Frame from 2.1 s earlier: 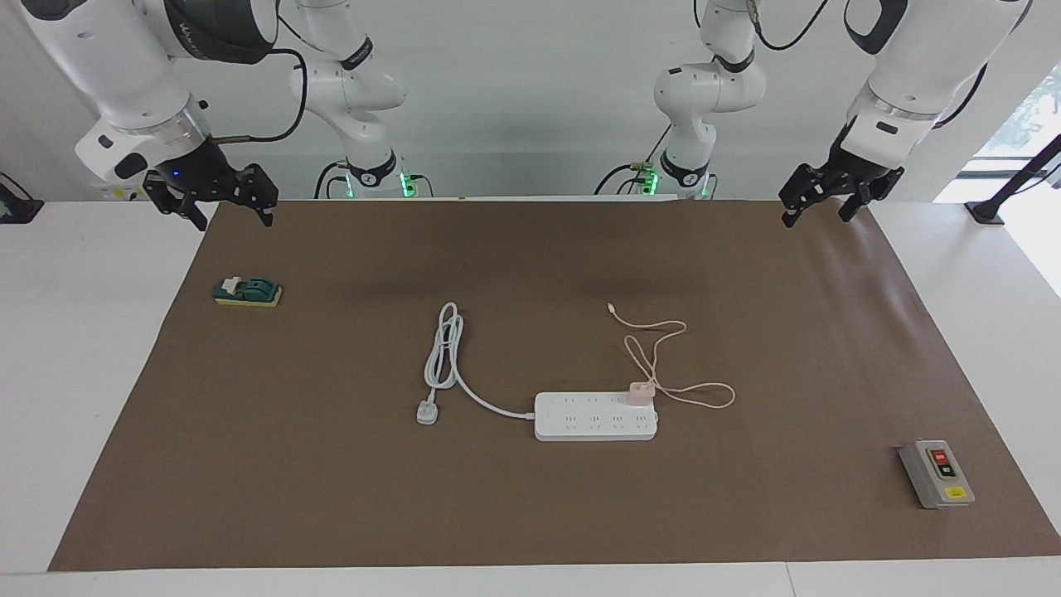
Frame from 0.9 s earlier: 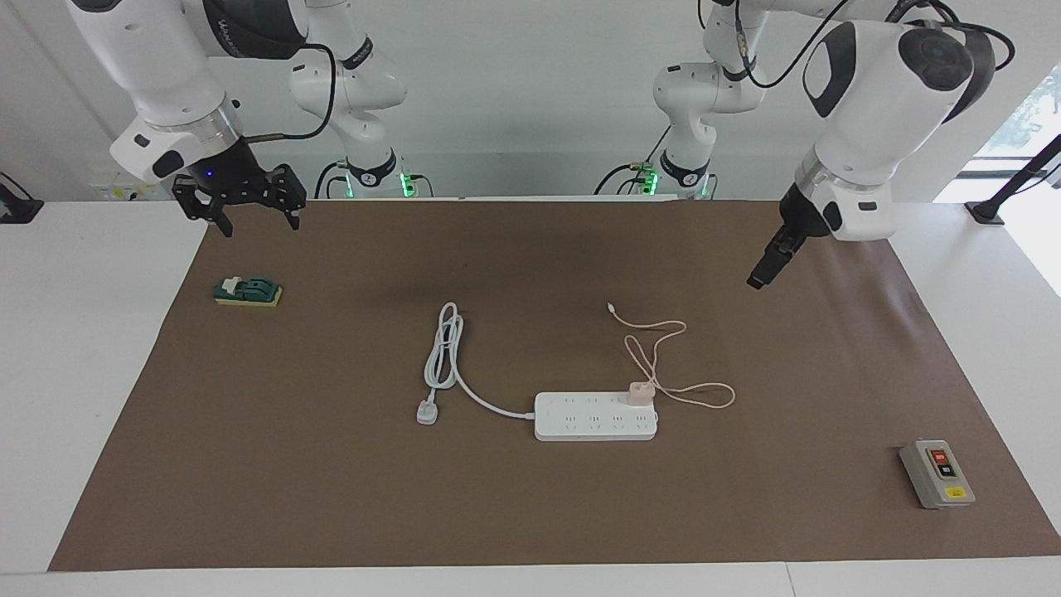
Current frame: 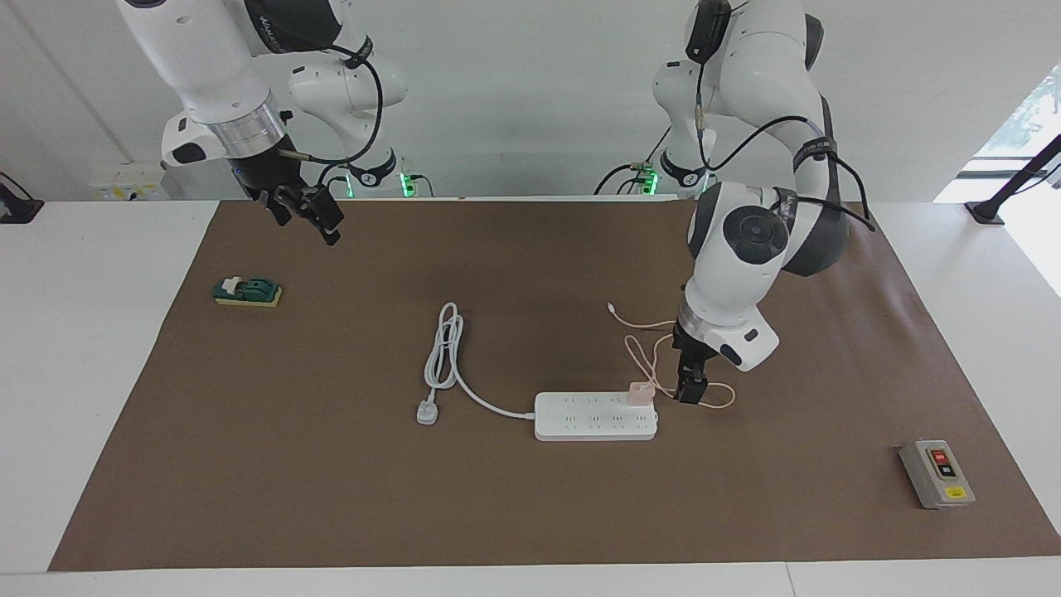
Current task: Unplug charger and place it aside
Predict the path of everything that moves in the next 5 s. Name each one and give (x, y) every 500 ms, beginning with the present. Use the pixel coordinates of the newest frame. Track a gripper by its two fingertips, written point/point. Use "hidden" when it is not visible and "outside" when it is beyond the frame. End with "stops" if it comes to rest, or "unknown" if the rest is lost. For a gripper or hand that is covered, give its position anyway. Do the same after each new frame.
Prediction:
robot's left gripper: (682, 397)/(679, 351) (669, 415)/(665, 369) (672, 424)/(667, 378) (658, 426)/(655, 380) (638, 418)/(637, 373) (658, 423)/(654, 377) (652, 422)/(649, 376) stops
robot's right gripper: (271, 222)/(320, 237) (286, 220)/(331, 238) (350, 260)/(393, 278) (320, 265)/(369, 277) (440, 307)/(462, 339) (500, 360)/(503, 406) (539, 394)/(545, 440) (562, 389)/(571, 434) stops

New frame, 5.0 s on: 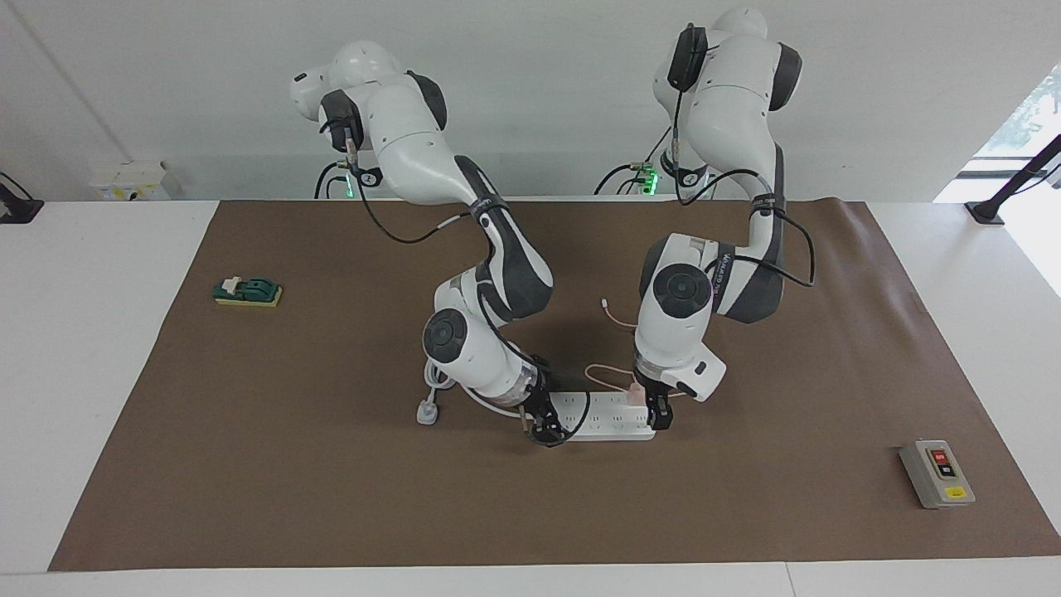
pink charger with cable: (642, 393) (642, 393) (643, 391) (646, 389) (665, 376) (725, 352) (813, 324) (804, 317) (786, 328) (796, 328) (796, 328)
robot's left gripper: (655, 422)/(645, 379) (647, 406)/(644, 391) (647, 405)/(644, 390) (658, 398)/(655, 383) (668, 392)/(666, 377) (741, 360)/(749, 347) (828, 323)/(843, 318) (793, 313)/(807, 313) (777, 319)/(805, 319) (845, 290)/(888, 288) (872, 255)/(915, 249)
robot's right gripper: (556, 390)/(564, 435) (555, 392)/(563, 436) (556, 395)/(563, 436) (556, 395)/(563, 436) (548, 394)/(554, 439) (426, 377)/(448, 416) (281, 309)/(324, 331) (239, 255)/(296, 264) (215, 233)/(275, 231) (209, 250)/(269, 250) (187, 239)/(247, 242)

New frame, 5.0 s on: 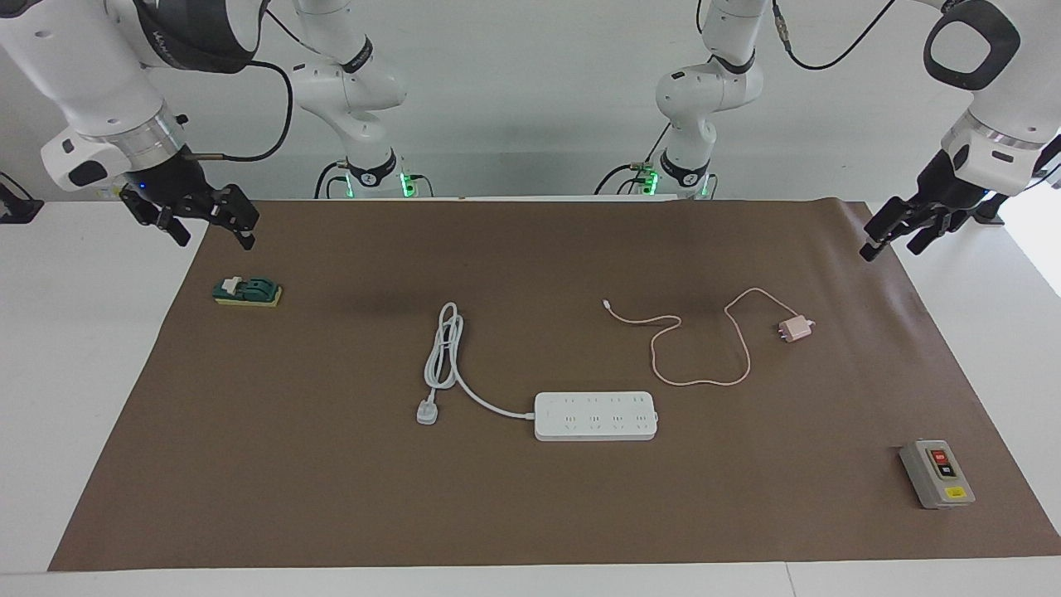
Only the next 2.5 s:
robot's left gripper: (874, 256)/(918, 250) (822, 229)/(872, 221) (819, 209)/(870, 202) (798, 211)/(849, 206) (780, 216)/(833, 214) (791, 212)/(845, 212)

